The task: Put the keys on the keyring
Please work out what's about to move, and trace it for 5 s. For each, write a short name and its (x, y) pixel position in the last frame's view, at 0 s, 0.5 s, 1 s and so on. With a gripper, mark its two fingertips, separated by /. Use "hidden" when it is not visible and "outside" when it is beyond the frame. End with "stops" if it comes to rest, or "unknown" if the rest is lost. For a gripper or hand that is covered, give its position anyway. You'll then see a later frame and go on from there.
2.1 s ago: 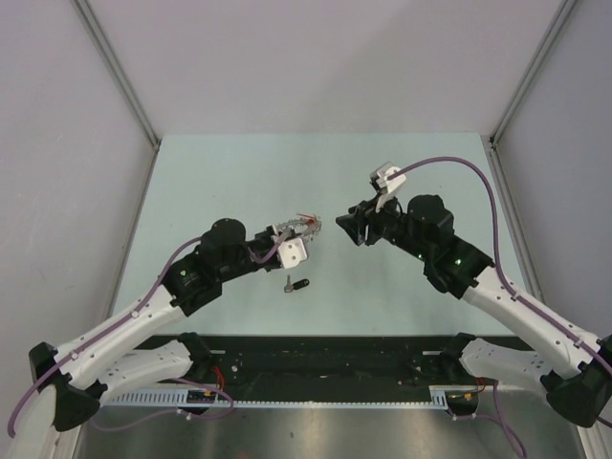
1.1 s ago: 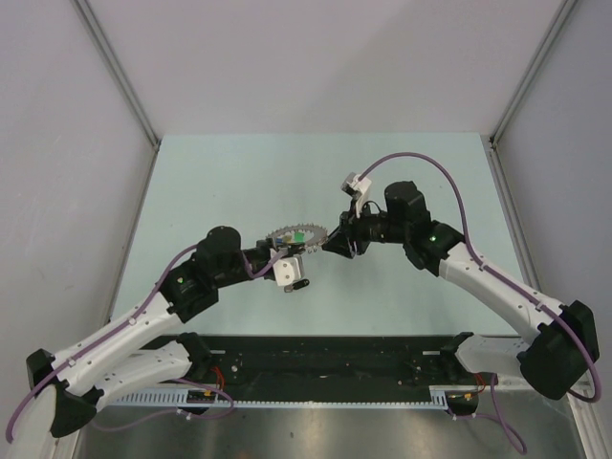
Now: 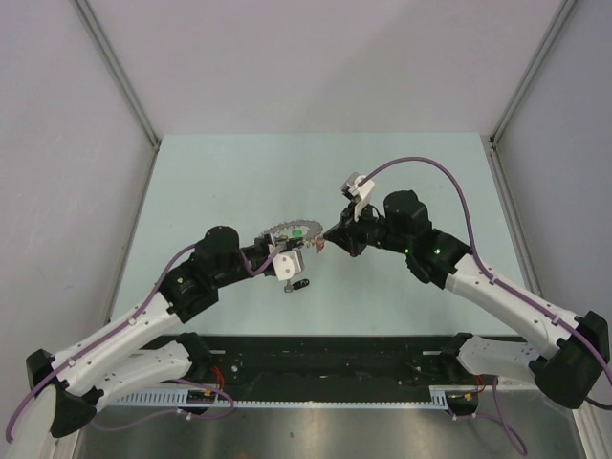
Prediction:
robot's right gripper: (324, 235)/(324, 235) (326, 231)/(326, 231) (327, 233)/(327, 233) (328, 234)/(330, 231) (335, 240)/(339, 235) (330, 241)/(333, 236) (327, 238)/(330, 233) (327, 233)/(327, 233) (328, 228)/(328, 228) (328, 235)/(328, 234) (325, 239)/(328, 235)

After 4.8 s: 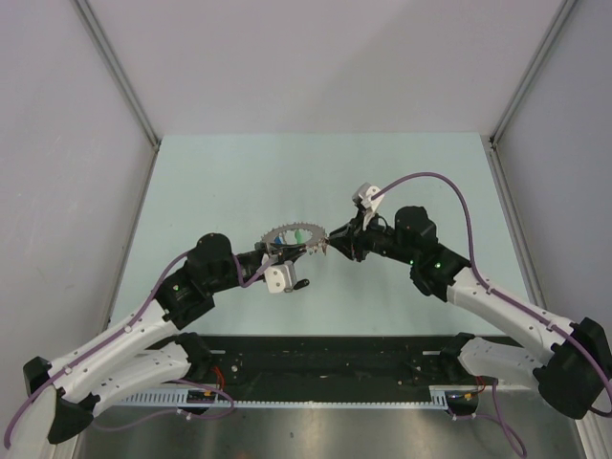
robot's left gripper: (306, 248)/(306, 249) (306, 248)/(306, 249) (306, 248)/(306, 249) (306, 247)/(306, 248) (305, 245)/(305, 246) (305, 243)/(305, 244) (304, 243)/(305, 244) (304, 243)/(305, 244) (304, 242)/(304, 243) (304, 241)/(305, 242) (306, 235)/(306, 236)
robot's right gripper: (326, 239)/(329, 235) (323, 238)/(326, 234) (326, 234)/(326, 234) (328, 229)/(328, 229) (326, 238)/(329, 234) (317, 242)/(324, 237) (314, 242)/(321, 237) (311, 242)/(319, 237) (316, 239)/(317, 239) (318, 236)/(318, 236) (319, 226)/(319, 226)

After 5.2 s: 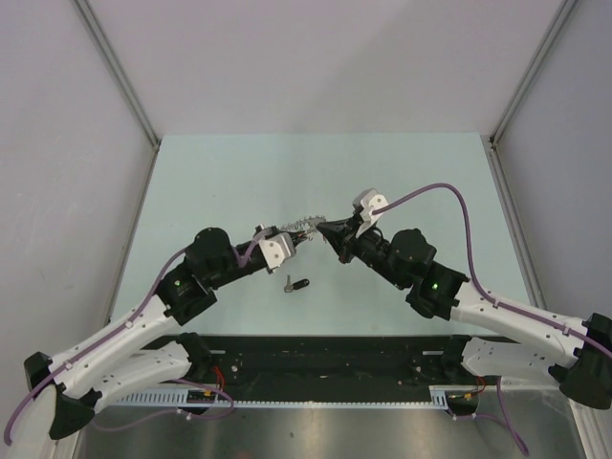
large metal keyring with tagged keys: (301, 229) (308, 258) (322, 228) (317, 237) (324, 256) (322, 254) (317, 254) (319, 253) (322, 254) (314, 254) (302, 257)
robot's left gripper: (306, 234)/(306, 235) (310, 239)/(315, 252) (298, 229)/(309, 259) (301, 207)/(310, 232) (310, 212)/(314, 226) (313, 220)/(315, 228) (316, 226)/(316, 230) (319, 232)/(320, 235) (320, 236)/(320, 236) (312, 235)/(312, 235) (302, 234)/(302, 234)
robot's right gripper: (319, 224)/(319, 224) (316, 220)/(316, 220) (333, 206)/(333, 206) (332, 214)/(332, 214) (326, 222)/(326, 222) (325, 224)/(325, 224) (321, 227)/(321, 227) (319, 229)/(319, 229) (317, 230)/(317, 230) (326, 227)/(332, 209) (341, 224)/(353, 211)

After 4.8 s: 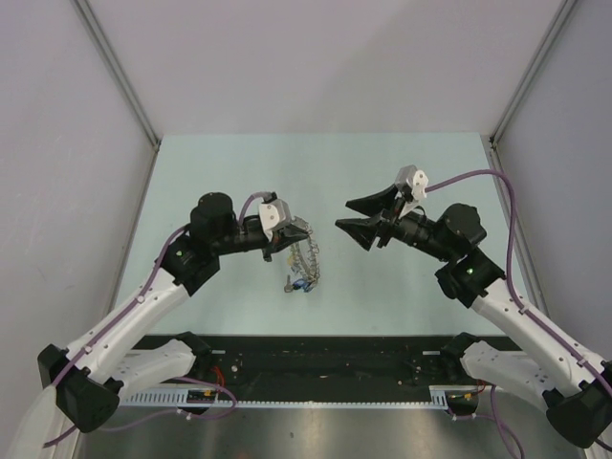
large metal keyring with tagged keys: (304, 254) (299, 259) (300, 259) (307, 261) (315, 261) (316, 263) (310, 263) stops
robot's right gripper: (336, 220)/(346, 203) (337, 234)/(347, 221) (310, 238)/(313, 227) (308, 239)/(310, 232) (306, 240)/(306, 238) stops

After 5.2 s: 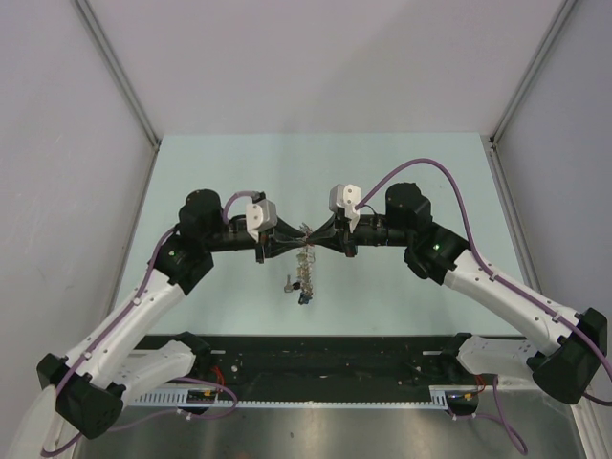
large metal keyring with tagged keys: (306, 262) (312, 263) (310, 259) (297, 252) (253, 229) (245, 224) (242, 225) (240, 226) (243, 224) stops
key with black tag: (296, 284) (296, 284) (296, 284) (296, 284) (296, 284) hidden hidden hidden (324, 282) hidden hidden
robot's left gripper: (306, 237)/(306, 242) (309, 243)/(309, 243) (305, 239)/(305, 239) (292, 229)/(292, 229) (243, 209)/(243, 209) (224, 204)/(224, 204) stops
robot's right gripper: (306, 239)/(306, 239) (306, 240)/(306, 240) (309, 237)/(314, 219) (330, 216)/(346, 204) (310, 262)/(323, 253) (292, 283)/(303, 274) (288, 287)/(302, 275) (298, 287)/(313, 272) (328, 270)/(342, 258) (305, 282)/(317, 274) (305, 287)/(317, 279)

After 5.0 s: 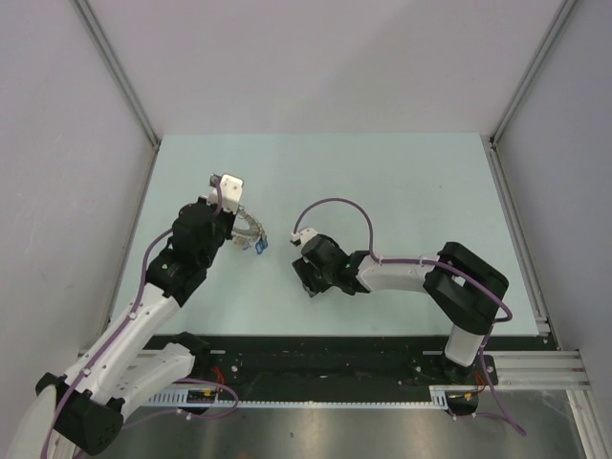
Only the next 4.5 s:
large metal keyring with tagged keys: (245, 228) (245, 226) (243, 227) (245, 228) (245, 227) (245, 227) (261, 232) (281, 239) (309, 247) (314, 256)
key with black tag: hidden hidden (335, 284) (335, 284) (335, 284) (335, 284) (344, 270) (353, 255) (353, 248) (342, 250)
robot's left gripper: (225, 204)/(225, 204) (226, 204)/(226, 204) (226, 204)/(226, 204) (227, 205)/(227, 205) (227, 205)/(227, 205) (227, 205)/(227, 205) (235, 207)/(235, 207) (273, 218)/(273, 218) (308, 225)/(308, 225) (313, 238)/(313, 238)
robot's right gripper: (305, 288)/(317, 279) (325, 302)/(335, 293) (347, 282)/(352, 280) (338, 281)/(342, 280) (339, 282)/(342, 281) (340, 284)/(341, 284) (343, 277)/(343, 277) (359, 249)/(359, 249) (360, 235)/(360, 235) (343, 245)/(343, 245)

